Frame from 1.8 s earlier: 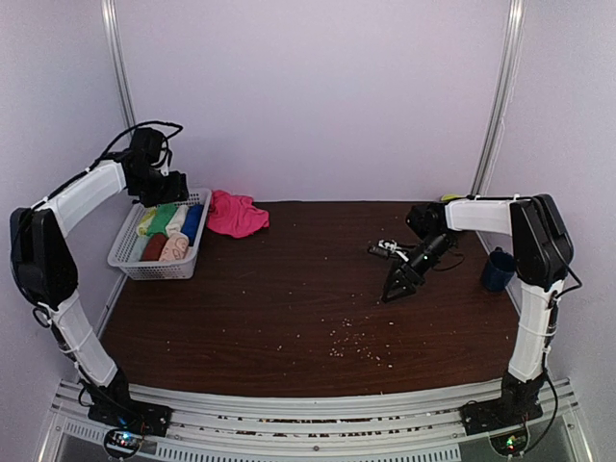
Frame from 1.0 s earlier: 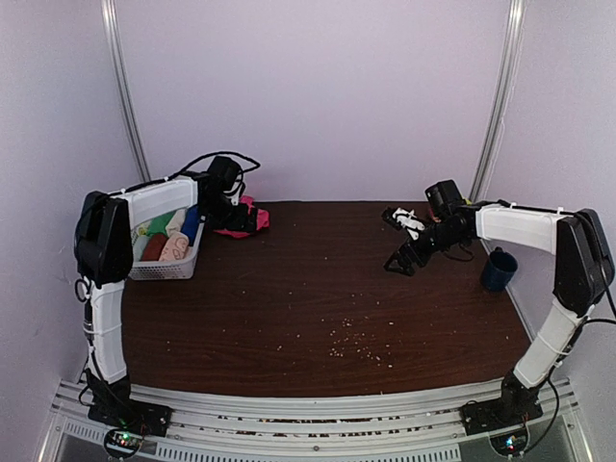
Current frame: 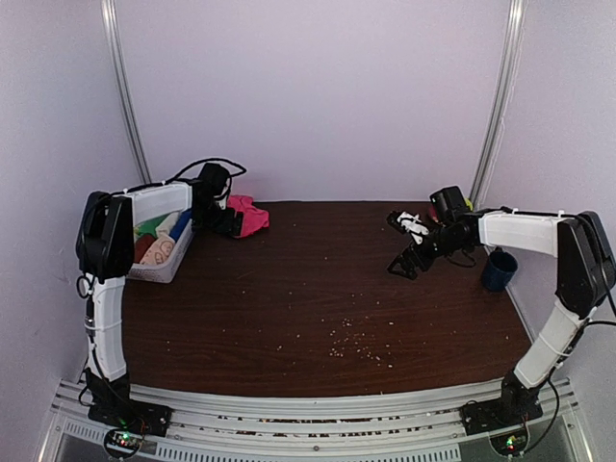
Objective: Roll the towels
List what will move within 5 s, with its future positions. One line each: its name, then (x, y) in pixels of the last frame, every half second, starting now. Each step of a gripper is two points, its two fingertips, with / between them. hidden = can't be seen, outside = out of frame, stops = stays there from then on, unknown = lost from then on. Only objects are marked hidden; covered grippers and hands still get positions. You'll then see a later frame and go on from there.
pink towel: (234, 215) (234, 215) (234, 215) (243, 224) (284, 267) (301, 274) stops
left gripper: (230, 232)/(240, 236) (252, 235)/(261, 240) (250, 234)/(256, 237) (263, 244)/(266, 246) (314, 289)/(317, 291) (305, 295)/(302, 304) (278, 282)/(268, 295) (264, 286)/(251, 297) (261, 287)/(246, 296) (260, 287)/(245, 295) (262, 288)/(253, 293)
right gripper: (388, 269)/(412, 279) (394, 262)/(419, 271) (394, 261)/(420, 272) (399, 253)/(425, 267) (406, 246)/(433, 268) (402, 262)/(432, 279) (399, 269)/(431, 284) (398, 272)/(431, 286) stops

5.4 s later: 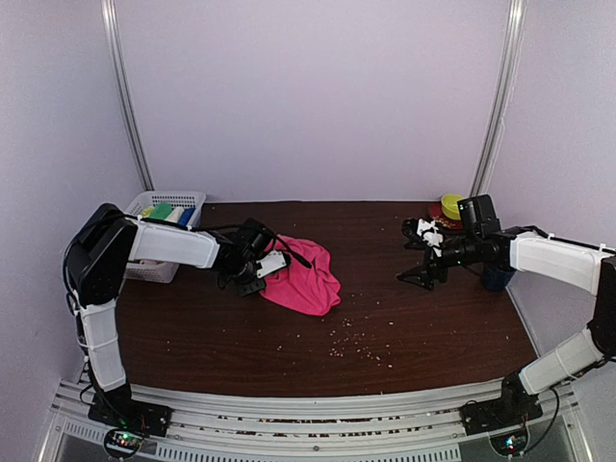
pink towel: (300, 275) (298, 276) (285, 282) (279, 290) (272, 286) (262, 287) stops
left gripper: (263, 289)/(259, 292) (256, 289)/(252, 292) (229, 316)/(227, 320) (222, 334)/(221, 337) (191, 312)/(190, 316) (170, 309)/(170, 313) (171, 312)/(171, 316) (173, 315)/(173, 318) (175, 317)/(175, 321) stops
right gripper: (396, 276)/(430, 290) (394, 275)/(428, 288) (345, 266)/(379, 276) (272, 254)/(297, 264) (308, 252)/(325, 259) (335, 275)/(354, 280) (318, 282)/(335, 289) (318, 280)/(335, 289) (318, 278)/(336, 288) (320, 278)/(336, 288) (324, 279)/(337, 287)

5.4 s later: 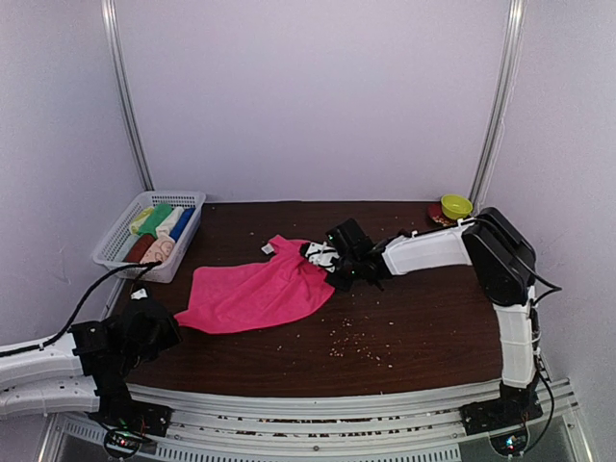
pink towel: (261, 290) (287, 283) (321, 307) (327, 314) (330, 311) stops
left gripper: (177, 318)/(177, 321) (181, 291)/(181, 295) (207, 305)/(207, 309) (238, 304)/(232, 319) (255, 303)/(240, 325) (258, 316)/(235, 333) (252, 332)/(232, 342) (241, 338)/(225, 346) (244, 343)/(228, 350) (248, 336)/(231, 344) (252, 329)/(234, 338)
right gripper: (326, 279)/(338, 287) (387, 246)/(391, 250) (428, 263)/(432, 267) (419, 273)/(428, 280) (408, 269)/(420, 277) (403, 263)/(416, 272) (403, 265)/(419, 275) (402, 265)/(418, 277) (399, 268)/(415, 279) stops

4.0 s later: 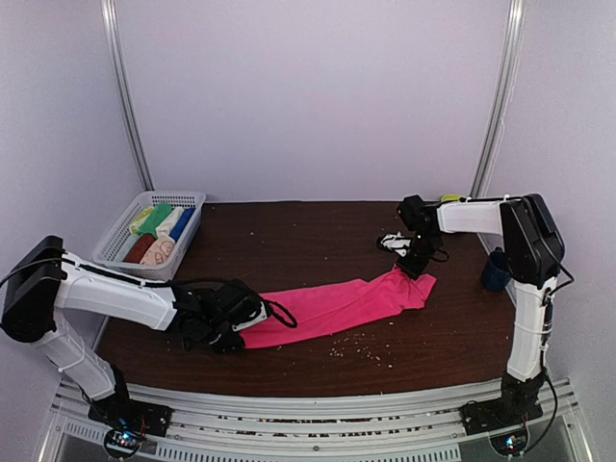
left gripper: (244, 343)/(228, 350) (248, 336)/(231, 344) (252, 329)/(234, 338) (253, 324)/(234, 334) (253, 323)/(233, 334) (253, 323)/(232, 333) (254, 325)/(233, 333) (255, 325)/(234, 332) (256, 326)/(236, 332) (256, 325)/(238, 331) (244, 312)/(236, 315)

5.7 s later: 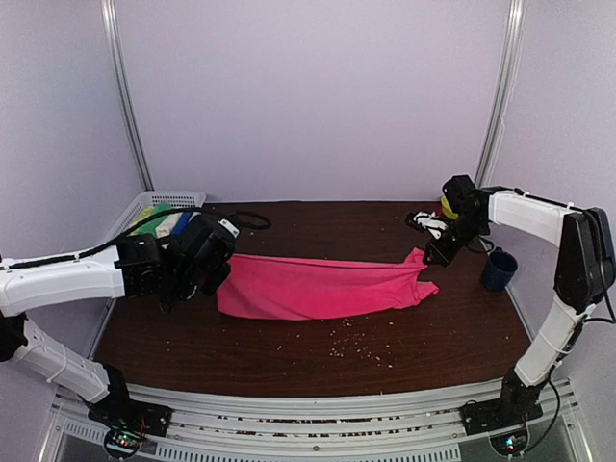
pink towel: (321, 286) (314, 300) (313, 300) (313, 300) (313, 300) (313, 300) (314, 301) (317, 295) (331, 267) (342, 267) (344, 280)
left gripper: (227, 264)/(225, 268) (234, 278)/(232, 282) (234, 277)/(232, 281) (233, 277)/(231, 281) (232, 276)/(230, 280) (232, 276)/(230, 280) (235, 278)/(233, 282) (230, 266)/(228, 270) (222, 219)/(220, 223) (214, 210)/(212, 214) (222, 228)/(220, 231)
right gripper: (424, 260)/(429, 263) (424, 282)/(435, 286) (427, 288)/(446, 296) (422, 292)/(443, 304) (417, 292)/(440, 305) (415, 288)/(431, 299) (418, 283)/(425, 290) (433, 260)/(436, 264) (480, 217)/(483, 221) (493, 210)/(496, 214) (468, 224)/(472, 228)

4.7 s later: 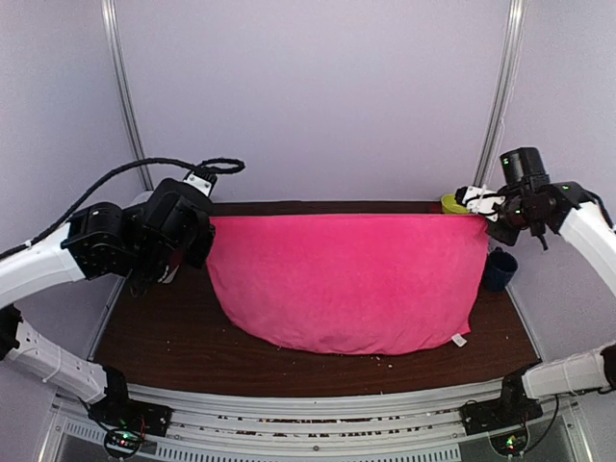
pink towel: (346, 279) (341, 281) (337, 279) (337, 271) (335, 271) (330, 268) (326, 272) (325, 281) (327, 286) stops
left gripper: (211, 221)/(209, 225) (232, 233)/(229, 236) (246, 242)/(243, 245) (234, 244)/(230, 247) (231, 246)/(227, 249) (234, 243)/(230, 246) (229, 249)/(225, 251) (227, 262)/(223, 265) (226, 279)/(222, 282) (225, 296)/(222, 299) (227, 308)/(223, 312)
right gripper: (485, 220)/(489, 224) (452, 227)/(457, 231) (429, 233)/(434, 236) (441, 234)/(446, 237) (438, 233)/(443, 237) (426, 231)/(431, 234) (424, 242)/(429, 245) (432, 255)/(437, 258) (435, 273)/(440, 276) (437, 288)/(442, 291) (436, 290)/(442, 292)

